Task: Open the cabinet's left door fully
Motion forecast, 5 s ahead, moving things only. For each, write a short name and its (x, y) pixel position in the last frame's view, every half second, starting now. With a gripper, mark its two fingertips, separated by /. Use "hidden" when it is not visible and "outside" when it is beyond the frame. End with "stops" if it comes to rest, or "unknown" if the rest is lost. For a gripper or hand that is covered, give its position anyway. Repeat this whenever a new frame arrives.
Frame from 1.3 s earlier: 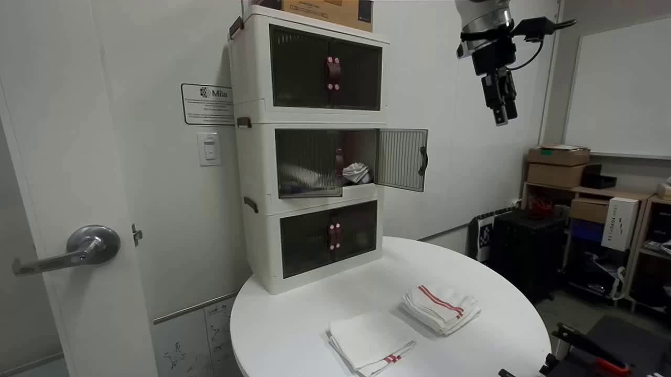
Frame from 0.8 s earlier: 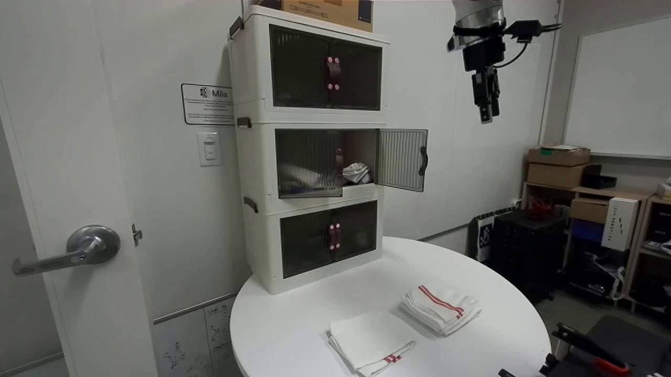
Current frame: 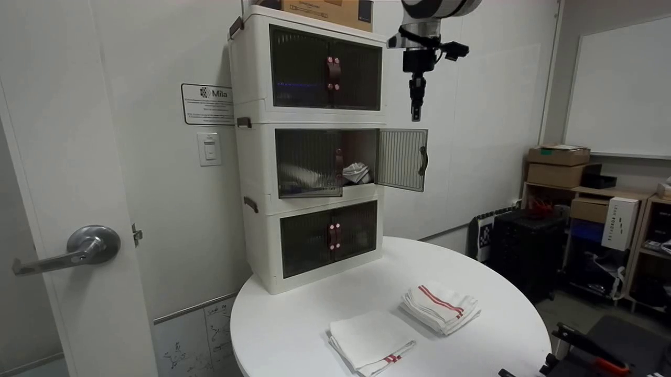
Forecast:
translucent ribbed cabinet door with brown handle: (309, 163) (309, 163) (309, 163) (309, 163) (309, 163) (309, 163) (309, 163) (309, 163) (306, 165) (294, 168) (286, 169)
gripper: (417, 114)/(418, 121) (378, 130)/(381, 138) (353, 127)/(358, 136) (339, 130)/(345, 138) (334, 136)/(340, 144) (343, 117)/(345, 125) (344, 114)/(344, 123) (340, 130)/(341, 141) (332, 138)/(334, 147) (323, 141)/(322, 147) (329, 134)/(324, 140)

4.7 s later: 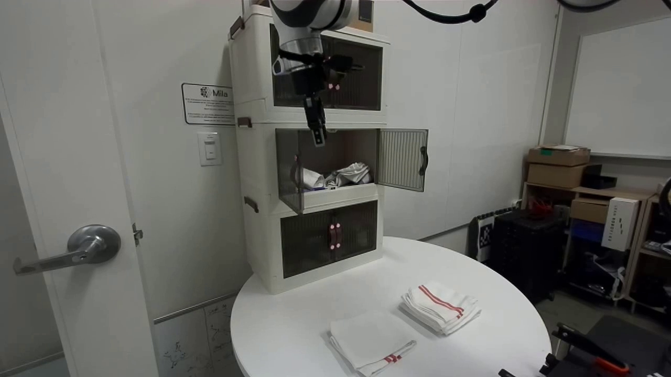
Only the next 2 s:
gripper: (325, 140)/(322, 147) (336, 127)/(332, 132) (402, 116)/(397, 116) (454, 122)/(444, 114) (512, 134)/(506, 135)

